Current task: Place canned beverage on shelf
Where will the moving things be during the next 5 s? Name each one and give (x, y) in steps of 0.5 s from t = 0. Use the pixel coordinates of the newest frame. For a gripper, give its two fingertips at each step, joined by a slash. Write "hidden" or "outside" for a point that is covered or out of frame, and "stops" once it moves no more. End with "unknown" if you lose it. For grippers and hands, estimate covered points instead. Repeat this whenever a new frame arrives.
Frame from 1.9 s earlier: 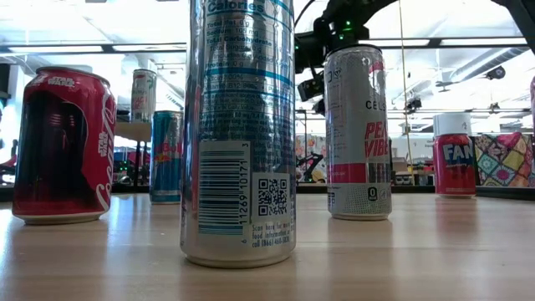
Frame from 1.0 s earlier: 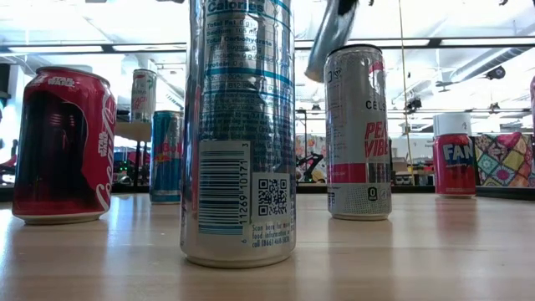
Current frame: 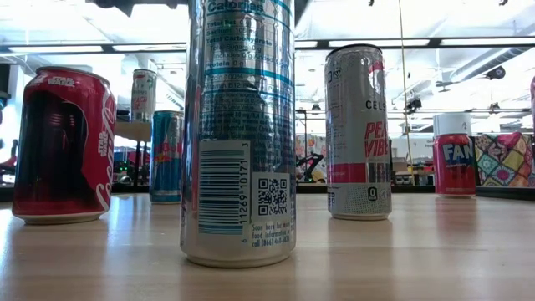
robot's left gripper: outside (282, 11)/outside (286, 11)/outside (284, 8)/outside outside outside outside outside outside stops

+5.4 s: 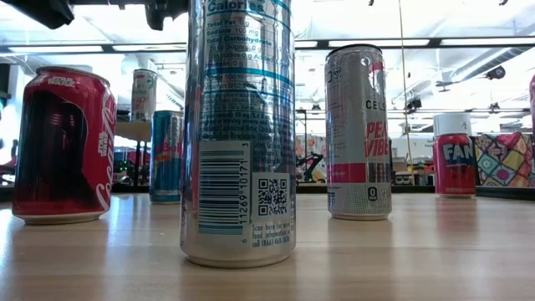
robot's right gripper: outside (220, 12)/(227, 23) (204, 38)/(209, 46) (206, 55)/(209, 63) (201, 64)/(205, 71) (201, 68)/(207, 74) (198, 69)/(204, 76) (199, 75)/(204, 81) (198, 75)/(207, 84) (204, 51)/(212, 62) (219, 4)/(225, 21)

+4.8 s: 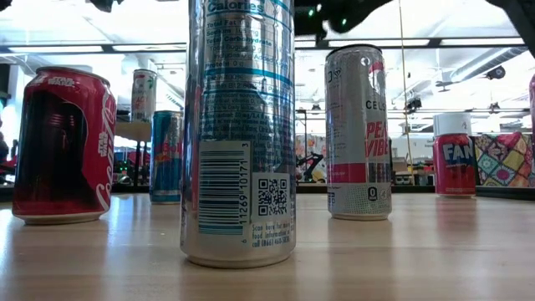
robot's left gripper: outside outside outside outside outside outside outside outside outside (210, 30)/(212, 28) (213, 75)/(213, 75)
robot's right gripper: (215, 18)/(222, 33) (211, 6)/(214, 16) (201, 58)/(201, 59) (209, 74)/(209, 74) (204, 78)/(204, 78) (208, 81)/(209, 81) (212, 81)/(212, 81) (215, 86)/(215, 86) (248, 58)/(248, 58) (273, 55)/(273, 55) (291, 83)/(291, 83)

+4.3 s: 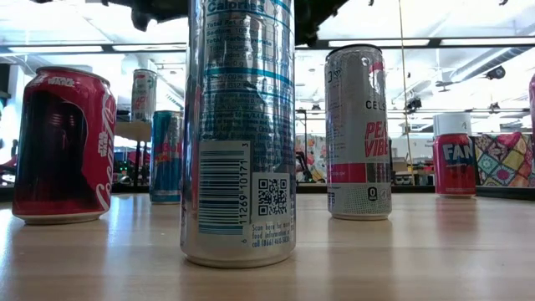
robot's left gripper: (199, 12)/(202, 5) (213, 61)/(213, 61) (219, 85)/(219, 85) (216, 90)/(216, 90) (213, 97)/(213, 97) (211, 99)/(211, 99) (213, 91)/(213, 91) (201, 71)/(201, 71) (206, 86)/(206, 86) (208, 88)/(208, 88) (202, 56)/(202, 56)
robot's right gripper: (265, 52)/(266, 52) (285, 71)/(285, 71) (294, 87)/(294, 87) (294, 87)/(295, 87) (294, 87)/(295, 87) (294, 87)/(295, 87) (295, 88)/(295, 88) (294, 87)/(295, 87) (294, 87)/(294, 87) (294, 87)/(294, 87) (285, 80)/(285, 80)

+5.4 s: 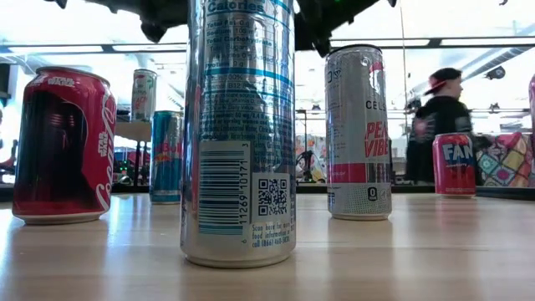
robot's left gripper: (205, 16)/(205, 16) outside outside outside outside outside outside outside outside outside outside
robot's right gripper: (270, 51)/(271, 51) (260, 29)/(260, 29) (252, 26)/(252, 26) (234, 33)/(234, 33) (231, 60)/(231, 60) (225, 81)/(226, 81) (219, 89)/(219, 89) (211, 97)/(212, 97) (210, 71)/(210, 72) (212, 58)/(212, 58) (213, 69)/(213, 69)

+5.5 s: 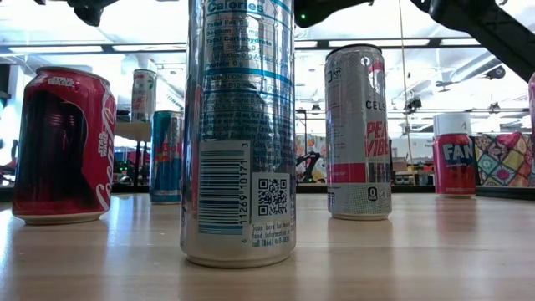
robot's right gripper: (214, 73)/(214, 73) (218, 76)/(218, 76) (218, 76)/(218, 76) (212, 77)/(213, 77) (215, 81)/(216, 81) (209, 64)/(209, 64) (214, 54)/(214, 54) (297, 60)/(297, 60) (344, 31)/(344, 32) (395, 41)/(395, 41) (332, 25)/(332, 25)

